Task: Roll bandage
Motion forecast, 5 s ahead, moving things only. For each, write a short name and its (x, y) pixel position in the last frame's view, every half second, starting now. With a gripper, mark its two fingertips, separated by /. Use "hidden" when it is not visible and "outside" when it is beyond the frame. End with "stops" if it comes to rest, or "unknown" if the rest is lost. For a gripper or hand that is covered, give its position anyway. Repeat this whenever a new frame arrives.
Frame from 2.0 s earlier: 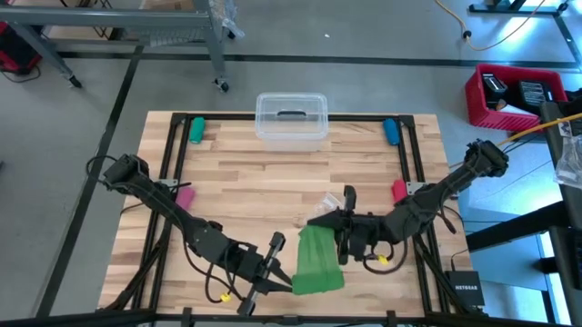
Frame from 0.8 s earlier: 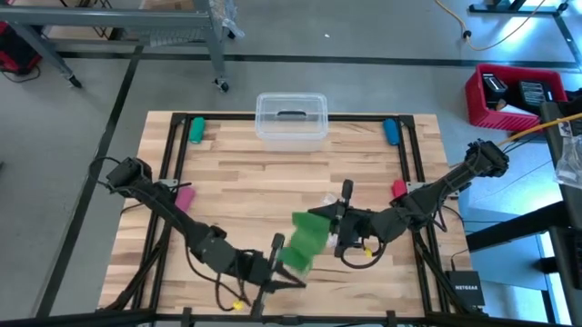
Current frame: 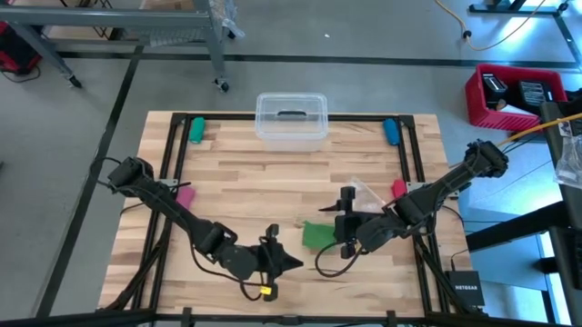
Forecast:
green bandage: (321, 235) (326, 223) (331, 211) (333, 211) (336, 211) (336, 211) (336, 211) (335, 211) (334, 211) (329, 218) (322, 231)
clear plastic bag: (362, 202) (362, 202) (362, 202) (362, 202) (362, 202) (362, 202) (361, 202) (360, 202) (360, 202) (350, 210) (337, 222)
robot's left gripper: (302, 263)/(302, 263) (295, 239)/(297, 244) (293, 221)/(296, 229) (299, 221)/(302, 228) (301, 223)/(304, 230) (304, 223)/(306, 230) (305, 222)/(307, 230) (306, 222)/(309, 230) (307, 226)/(309, 234) (297, 229)/(299, 237) (289, 225)/(291, 235)
robot's right gripper: (320, 226)/(320, 210) (332, 201)/(334, 183) (351, 184)/(354, 168) (364, 202)/(366, 187) (349, 233)/(348, 216) (346, 236)/(345, 224) (340, 236)/(338, 227) (334, 237)/(333, 228) (329, 233)/(329, 231) (328, 235)/(328, 235) (335, 237)/(335, 236)

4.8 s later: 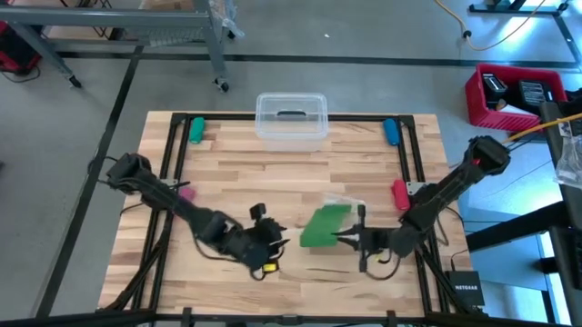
green bandage: (324, 226) (320, 238) (321, 243) (321, 244) (321, 243) (316, 243) (318, 234) (321, 225) (326, 231) (325, 222) (323, 210)
clear plastic bag: (341, 217) (331, 229) stops
robot's left gripper: (286, 228)/(289, 237) (299, 228)/(300, 238) (301, 238)/(302, 249) (305, 236)/(306, 247) (312, 231)/(313, 242) (305, 238)/(305, 239) (307, 221)/(307, 221) (308, 220)/(308, 220) (312, 236)/(312, 237) (310, 227)/(310, 228) (308, 211)/(308, 211)
robot's right gripper: (331, 237)/(331, 236) (333, 238)/(333, 237) (334, 240)/(334, 239) (334, 240)/(333, 239) (333, 238)/(333, 237) (342, 234)/(339, 221) (343, 234)/(340, 216) (335, 225)/(334, 214) (329, 208)/(329, 208) (328, 212)/(328, 209) (339, 215)/(338, 197)

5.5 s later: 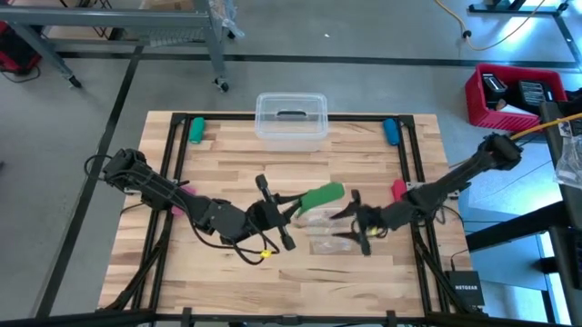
green bandage: (320, 197) (322, 198) (323, 199) (323, 200) (325, 205) (327, 213) (323, 221) (321, 223) (322, 225) stops
robot's left gripper: (308, 195)/(308, 196) (309, 196)/(309, 198) (309, 198)/(310, 200) (309, 200)/(310, 202) (314, 210)/(315, 212) (314, 210)/(314, 212) (309, 213)/(310, 216) (310, 220)/(311, 222) stops
robot's right gripper: (333, 234)/(332, 219) (306, 220)/(309, 209) (300, 212)/(302, 204) (304, 204)/(307, 197) (302, 196)/(305, 190) (298, 214)/(299, 208) (340, 252)/(337, 235) (340, 237)/(341, 220) (328, 236)/(328, 220) (316, 233)/(316, 220) (311, 239)/(311, 234)

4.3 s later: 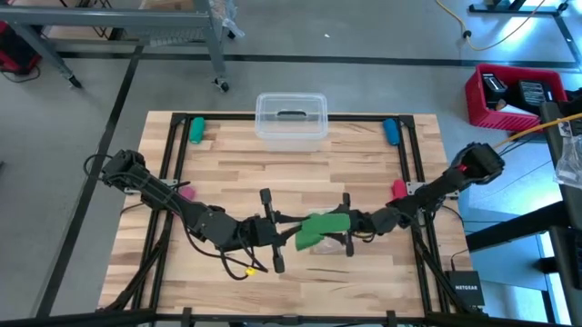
green bandage: (322, 228) (323, 229) (324, 230) (330, 234) (342, 241) (350, 242) (357, 226) (355, 214) (343, 225) stops
robot's left gripper: (310, 221)/(311, 223) (311, 220)/(311, 222) (310, 217)/(311, 219) (304, 182)/(305, 184) (307, 185)/(308, 187) (314, 196)/(315, 198) (323, 227)/(323, 229) (321, 260)/(321, 262) (315, 286)/(315, 288) (313, 279)/(313, 281) (319, 241)/(320, 243)
robot's right gripper: (320, 233)/(320, 218) (313, 237)/(312, 229) (317, 249)/(317, 249) (328, 288)/(328, 288) (350, 298)/(350, 298) (361, 294)/(361, 294) (373, 233)/(373, 233) (368, 159)/(368, 159) (353, 153)/(353, 152) (327, 182)/(327, 182) (322, 208)/(322, 208)

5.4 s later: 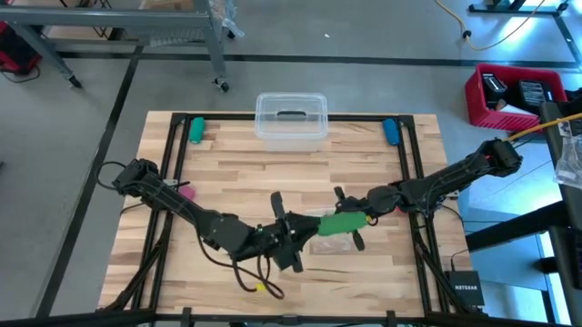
green bandage: (341, 223) (337, 220) (335, 226) (333, 237) (340, 230) (343, 227) (344, 225) (344, 223) (342, 222) (341, 222) (344, 227)
robot's left gripper: (326, 221)/(326, 223) (325, 224)/(326, 225) (324, 242)/(324, 243) (321, 234)/(321, 235) (326, 228)/(326, 229) (329, 224)/(329, 225) (329, 223)/(330, 224) (329, 222)/(330, 224) (324, 206)/(324, 208) (324, 189)/(325, 190) (321, 189)/(322, 190)
robot's right gripper: (320, 227)/(320, 227) (323, 222)/(321, 210) (331, 203)/(332, 186) (352, 204)/(351, 186) (348, 229)/(344, 212) (338, 235)/(336, 217) (335, 239)/(332, 225) (330, 234)/(330, 229) (337, 244)/(337, 244) (349, 262)/(349, 262) (363, 280)/(363, 280)

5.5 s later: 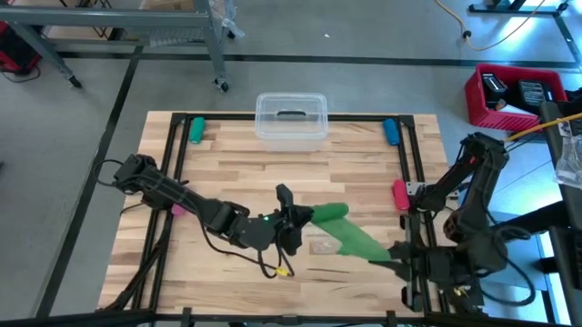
green bandage: (346, 232) (345, 229) (344, 226) (338, 230) (334, 238) (337, 235) (334, 239) (326, 227) (324, 218) stops
robot's left gripper: (317, 207)/(317, 208) (320, 226)/(319, 228) (320, 253)/(319, 255) (318, 269)/(318, 271) (317, 270)/(317, 271) (322, 254)/(322, 255) (324, 244)/(324, 246) (314, 223)/(314, 225) (310, 216)/(310, 218) (311, 212)/(311, 214) (312, 227)/(312, 229)
robot's right gripper: (370, 264)/(370, 264) (367, 237)/(367, 236) (358, 192)/(358, 191) (341, 180)/(341, 180) (328, 200)/(328, 200) (333, 219)/(332, 207) (355, 212)/(352, 191) (359, 215)/(357, 195) (341, 222)/(339, 202) (332, 224)/(330, 204) (325, 208)/(325, 207)

